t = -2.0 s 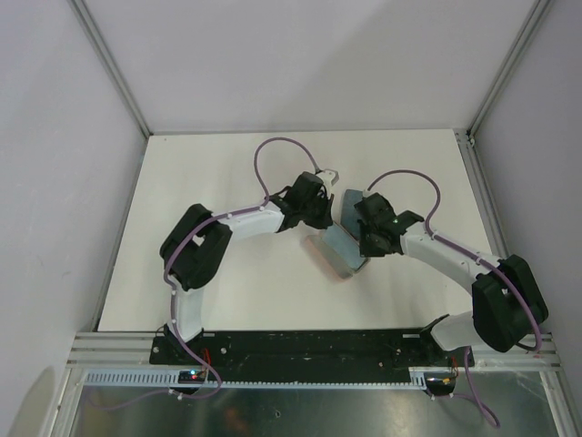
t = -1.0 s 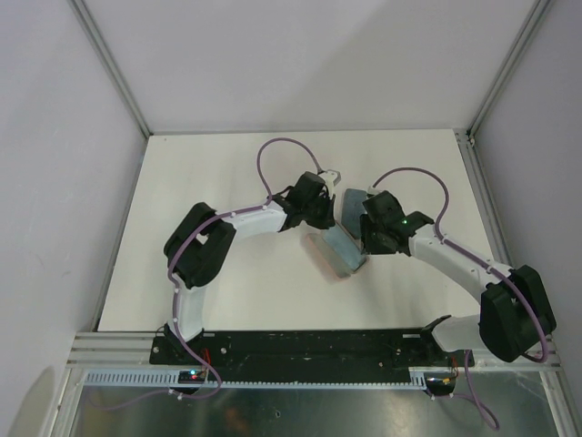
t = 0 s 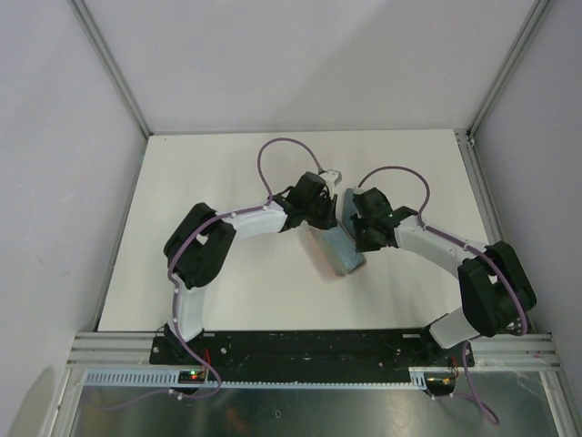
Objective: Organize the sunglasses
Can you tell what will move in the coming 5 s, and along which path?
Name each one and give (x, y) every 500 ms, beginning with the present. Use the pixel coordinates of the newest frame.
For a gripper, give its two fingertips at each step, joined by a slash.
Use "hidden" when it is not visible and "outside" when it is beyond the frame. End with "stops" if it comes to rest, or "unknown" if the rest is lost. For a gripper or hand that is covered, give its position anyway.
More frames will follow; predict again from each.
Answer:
pink glasses case: (337, 249) (333, 247) (311, 255) (301, 258) (301, 258) (302, 258) (304, 259) stops
light blue cleaning cloth: (342, 247) (339, 245) (318, 256) (307, 261) stops
robot's left gripper: (333, 223)/(336, 224) (323, 202)/(337, 206) (274, 208)/(300, 210) (244, 251)/(264, 241) (265, 259)/(277, 245) (276, 259)/(287, 245) (280, 256)/(291, 244) (280, 255)/(291, 243) (283, 259)/(294, 246) (289, 267)/(297, 254) (294, 263)/(300, 252)
robot's right gripper: (359, 249)/(361, 249) (354, 252)/(355, 252) (331, 265)/(331, 265) (308, 274)/(308, 274) (309, 273)/(309, 273) (315, 269)/(318, 270) (320, 264)/(324, 264) stops

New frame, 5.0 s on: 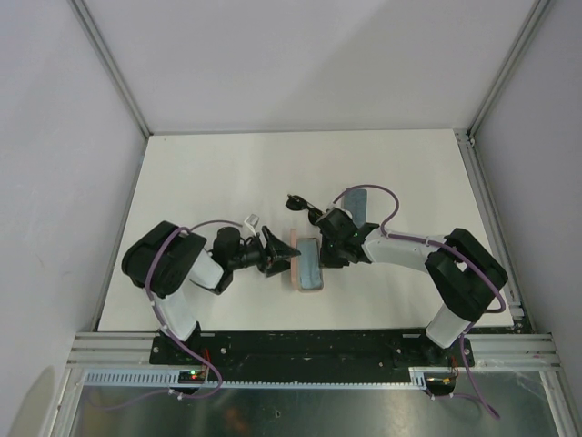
pink glasses case: (306, 262) (307, 260) (303, 260) (307, 259) (312, 259) (312, 259) (312, 259) (312, 259) (312, 259) (306, 258) (291, 254)
light blue cleaning cloth: (309, 264) (311, 261) (310, 258) (312, 259) (316, 260) (316, 260) (316, 260) (316, 260) (316, 260) (309, 259) (294, 255)
robot's left gripper: (294, 263)/(300, 252) (291, 261)/(297, 250) (283, 255)/(286, 249) (286, 250)/(289, 244) (289, 253)/(292, 245) (288, 255)/(293, 243) (291, 265)/(299, 251) (297, 261)/(306, 247) (303, 257)/(309, 246) (297, 256)/(303, 245) (279, 251)/(285, 241)
robot's right gripper: (322, 265)/(322, 265) (323, 259)/(327, 260) (320, 228)/(326, 228) (321, 240)/(327, 239) (324, 248)/(329, 247) (326, 257)/(329, 257) (326, 258)/(326, 258) (326, 258)/(326, 258) (326, 258)/(326, 258) (324, 249)/(331, 248) (310, 213)/(317, 210)

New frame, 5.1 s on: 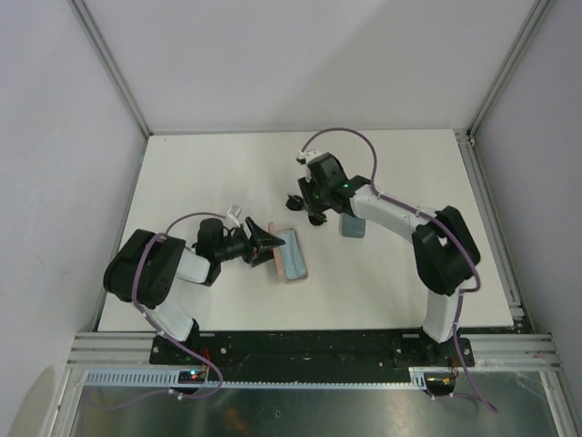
dark sunglasses: (306, 209) (306, 209) (306, 210) (303, 221) (297, 239) (292, 251) (288, 254) (286, 257) (285, 256) (280, 252) (284, 247)
robot's right gripper: (307, 208)/(314, 205) (301, 205)/(308, 200) (307, 207)/(309, 206) (314, 212)/(314, 212) (307, 229)/(307, 229) (296, 249)/(296, 249) (292, 250)/(292, 250) (289, 254)/(289, 254) (285, 250)/(294, 249) (302, 242)/(312, 242) (330, 247)/(340, 248)

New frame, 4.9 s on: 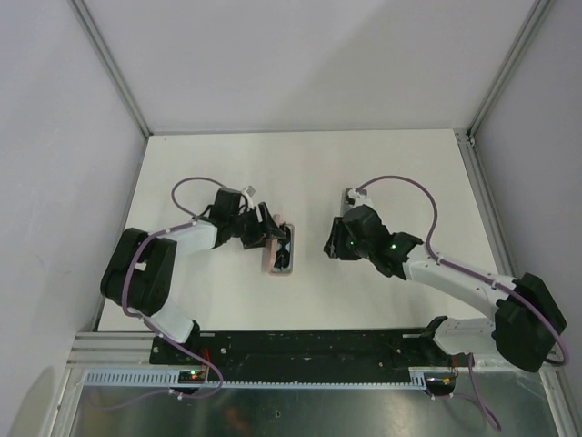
pink glasses case: (280, 247) (289, 243) (292, 243) (292, 243) (292, 243) (292, 243) (292, 243) (293, 243) (294, 243) (298, 244) (299, 245)
dark sunglasses: (282, 248) (293, 244) (294, 244) (295, 244) (295, 244) (295, 244) (295, 244) (295, 244) (295, 244) hidden hidden
light blue cleaning cloth: (283, 249) (293, 245) (295, 245) (295, 245) (295, 245) (295, 245) (295, 245) (295, 245) (295, 245) hidden hidden
robot's left gripper: (269, 244)/(284, 237) (277, 245)/(286, 244) (269, 243)/(294, 241) (276, 230)/(298, 227) (270, 224)/(284, 221) (265, 231)/(272, 229) (272, 229)/(277, 228) (277, 229)/(278, 229) (290, 229)/(290, 229) (297, 239)/(297, 239) (294, 240)/(294, 240)
robot's right gripper: (326, 248)/(336, 248) (339, 246)/(349, 247) (335, 251)/(347, 252) (324, 259)/(333, 259) (317, 257)/(323, 258) (307, 246)/(311, 247) (307, 246)/(307, 246) (307, 246)/(307, 246) (307, 246)/(307, 246) (312, 239)/(315, 240) (319, 233)/(323, 234)

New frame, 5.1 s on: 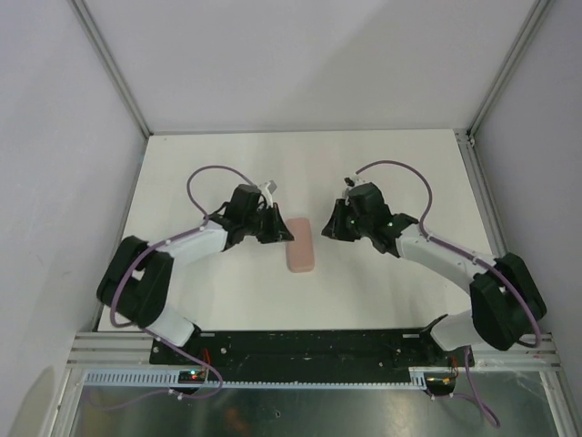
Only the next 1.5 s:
robot's left gripper: (292, 238)/(293, 238) (264, 226)/(270, 227) (223, 225)/(247, 230) (213, 234)/(237, 236)
robot's right gripper: (324, 232)/(327, 232) (360, 222)/(372, 224) (407, 227)/(437, 235) (416, 233)/(445, 243)

